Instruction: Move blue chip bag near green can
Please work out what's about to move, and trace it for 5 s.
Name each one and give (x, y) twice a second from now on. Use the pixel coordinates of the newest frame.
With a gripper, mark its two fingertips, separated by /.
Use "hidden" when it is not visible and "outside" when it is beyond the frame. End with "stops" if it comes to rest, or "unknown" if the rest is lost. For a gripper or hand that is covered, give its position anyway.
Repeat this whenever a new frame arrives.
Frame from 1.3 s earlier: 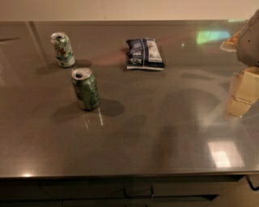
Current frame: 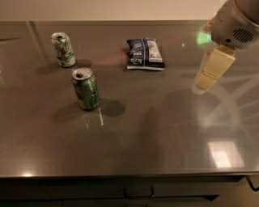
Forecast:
robot gripper: (197, 91)/(202, 31) (181, 79)/(188, 34) (164, 66)/(173, 37) (151, 57)/(161, 40) (144, 56)/(155, 42) (137, 56)/(149, 44) (133, 59)/(145, 46) (133, 61)/(145, 48) (135, 63)/(145, 51) (140, 62)/(146, 54) (143, 63)/(148, 58)

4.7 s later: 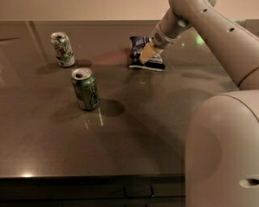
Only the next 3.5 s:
blue chip bag: (146, 54) (148, 55) (149, 57) (143, 65) (135, 73) (128, 80) (123, 86) (120, 93)
green soda can: (86, 89) (86, 89) (86, 89) (86, 89) (86, 89) (86, 89) (86, 89) (81, 92)
robot gripper: (141, 62)/(147, 55) (144, 64)/(149, 59) (148, 66)/(150, 62) (144, 75)/(146, 70) (137, 84)/(140, 78) (131, 90)/(135, 85) (126, 96)/(130, 90) (124, 104)/(129, 87)

